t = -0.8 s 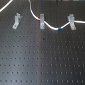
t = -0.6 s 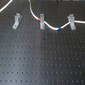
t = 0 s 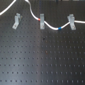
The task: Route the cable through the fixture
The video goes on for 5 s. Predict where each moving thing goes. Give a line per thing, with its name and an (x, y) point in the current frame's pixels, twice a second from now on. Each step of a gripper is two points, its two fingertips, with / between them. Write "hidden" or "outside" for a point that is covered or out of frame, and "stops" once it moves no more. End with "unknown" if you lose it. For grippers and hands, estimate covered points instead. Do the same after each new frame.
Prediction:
white cable with colored bands: (39, 19) (40, 20) (41, 20) (41, 20) (41, 20) (41, 20) (42, 20) stops
robot gripper: outside outside (15, 15)/(16, 14) (15, 15)/(16, 14) (14, 16)/(16, 15) (14, 17)/(16, 15) (14, 18)/(16, 16) (15, 18)/(16, 17) stops

